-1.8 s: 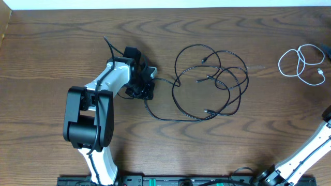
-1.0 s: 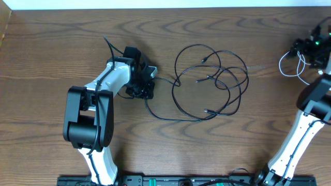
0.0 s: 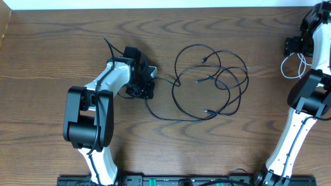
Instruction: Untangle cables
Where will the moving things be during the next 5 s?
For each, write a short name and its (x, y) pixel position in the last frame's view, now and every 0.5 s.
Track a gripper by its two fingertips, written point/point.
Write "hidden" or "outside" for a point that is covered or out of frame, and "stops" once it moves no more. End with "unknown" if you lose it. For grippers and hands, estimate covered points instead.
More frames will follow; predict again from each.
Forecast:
white cable: (304, 66) (311, 74) hidden hidden hidden hidden hidden hidden hidden hidden hidden
robot's left gripper: (151, 97)/(152, 97) (151, 97)/(152, 97) (151, 97)/(152, 97) (151, 97)/(152, 97) (151, 97)/(152, 97) (151, 96)/(152, 96) (151, 96)/(152, 96) (151, 95)/(153, 95) (146, 71)/(153, 73) (139, 80)/(147, 82) (134, 83)/(142, 85)
robot's right gripper: (289, 56)/(314, 58) (292, 64)/(309, 67) (319, 82)/(323, 84) outside outside outside outside (329, 43)/outside (262, 40)/(286, 44) (224, 45)/(248, 51) (209, 48)/(234, 55)

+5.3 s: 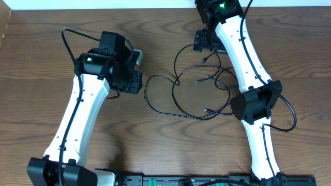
long black cable: (201, 81) (201, 81) (201, 81) (201, 81) (200, 80) (199, 72) (205, 67) (204, 66) (198, 63) (202, 67) (207, 73)
robot's right gripper: (203, 51)/(229, 55) (210, 52)/(241, 51) (224, 81)/(252, 86) (222, 82)/(242, 93) (228, 86)/(228, 86) (237, 21)/(237, 21) outside outside outside (236, 7)/(236, 7) (230, 33)/(259, 37)

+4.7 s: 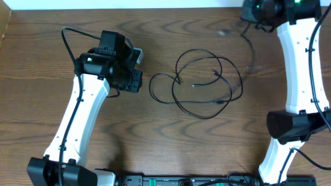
short black cable: (210, 86) (210, 86) (210, 86) (210, 86) (210, 86) (209, 85) (215, 65) (231, 37) (287, 42) (319, 61) (319, 75)
robot's right gripper: (248, 14)/(255, 16) (220, 50)/(247, 44) (213, 72)/(230, 55) (206, 72)/(216, 53) (203, 64)/(212, 46) (207, 60)/(207, 60) (216, 23)/(216, 23) outside outside outside outside

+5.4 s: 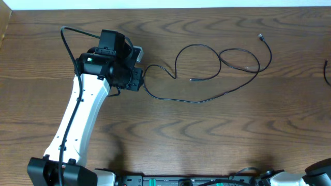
short black cable: (327, 74) (323, 67) (320, 65) (317, 60) (317, 52) (317, 50) (317, 50) (317, 50) (317, 50) (319, 50) (326, 52)

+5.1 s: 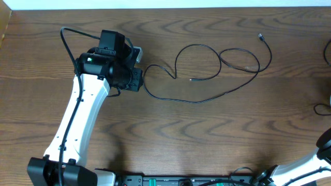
robot's right gripper: outside (317, 104)/(318, 128) (320, 101)/(326, 113) (306, 106)/(311, 111) (307, 108)/(309, 109) (315, 106)/(315, 106) outside outside (293, 66)/(305, 79) (236, 61)/(258, 56) (229, 78)/(242, 61)

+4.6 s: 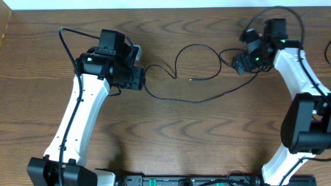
long black cable: (211, 71) (211, 71) (211, 71) (212, 69) (213, 67) (231, 68) (238, 71) (238, 70) (236, 63) (244, 59) (257, 55)
robot's left gripper: (132, 79)/(144, 81) (131, 75)/(145, 77) (133, 68)/(145, 70) (132, 69)/(144, 71) (132, 71)/(144, 72) (132, 72)/(143, 74) (132, 72)/(143, 74) (131, 73)/(143, 74) (131, 73)/(143, 75) stops
robot's right gripper: (233, 66)/(253, 56) (226, 78)/(238, 61) (186, 83)/(191, 62) (166, 85)/(168, 72) (170, 71)/(170, 71) (248, 64)/(248, 64) (256, 77)/(256, 77) (223, 71)/(245, 68) (223, 52)/(242, 62) (228, 53)/(231, 60) (230, 52)/(230, 52)

